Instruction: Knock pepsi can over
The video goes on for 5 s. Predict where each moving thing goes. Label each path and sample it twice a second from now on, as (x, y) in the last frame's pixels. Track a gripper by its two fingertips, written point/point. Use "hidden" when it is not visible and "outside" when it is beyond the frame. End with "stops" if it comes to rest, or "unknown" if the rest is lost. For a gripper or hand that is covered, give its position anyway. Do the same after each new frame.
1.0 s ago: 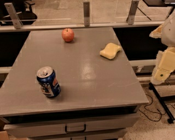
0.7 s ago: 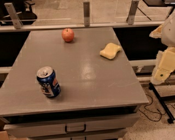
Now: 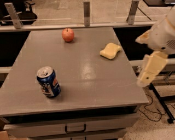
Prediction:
blue Pepsi can: (49, 82) (49, 82) (49, 82) (49, 82) (49, 82) (49, 80) (57, 67) (68, 57) (78, 60) (80, 65) (78, 66)
robot gripper with cream fingers: (141, 84)/(137, 40) (107, 89)/(103, 48) (79, 95)/(77, 55) (57, 100)/(57, 61) (46, 96)/(51, 66) (43, 87)/(50, 68) (52, 73)/(58, 56) (63, 63)/(67, 47) (75, 67)/(74, 50) (77, 73)/(77, 56) (76, 75)/(76, 57)

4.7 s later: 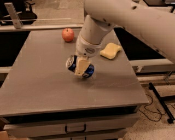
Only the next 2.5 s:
blue Pepsi can: (80, 66) (78, 65) (75, 64) (70, 64) stops
robot gripper with cream fingers: (78, 75)/(78, 58) (74, 74)/(75, 57) (71, 73)/(73, 56) (71, 76)/(73, 47) (79, 74)/(83, 41) (87, 72)/(92, 39)

